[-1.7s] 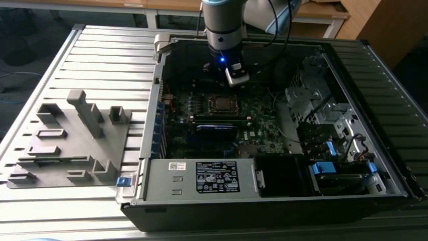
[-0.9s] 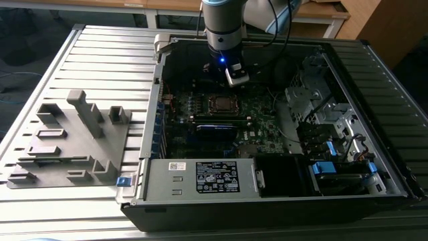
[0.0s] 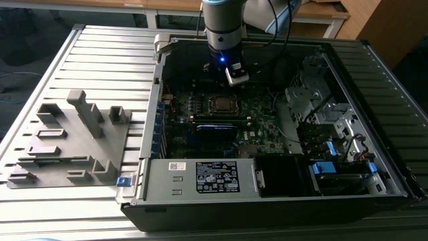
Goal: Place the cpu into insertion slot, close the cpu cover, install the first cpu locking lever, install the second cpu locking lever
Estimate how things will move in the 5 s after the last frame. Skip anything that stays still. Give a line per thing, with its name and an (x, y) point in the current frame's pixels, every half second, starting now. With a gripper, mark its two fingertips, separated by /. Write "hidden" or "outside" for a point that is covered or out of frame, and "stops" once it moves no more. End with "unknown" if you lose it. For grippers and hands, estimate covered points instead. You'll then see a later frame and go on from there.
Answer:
gripper: (229, 89)/(229, 89) (229, 88)/(229, 88) (229, 88)/(229, 88) (229, 87)/(229, 87) (229, 86)/(229, 85) (229, 84)/(229, 84) (229, 84)/(229, 84) (230, 82)/(229, 82) stops

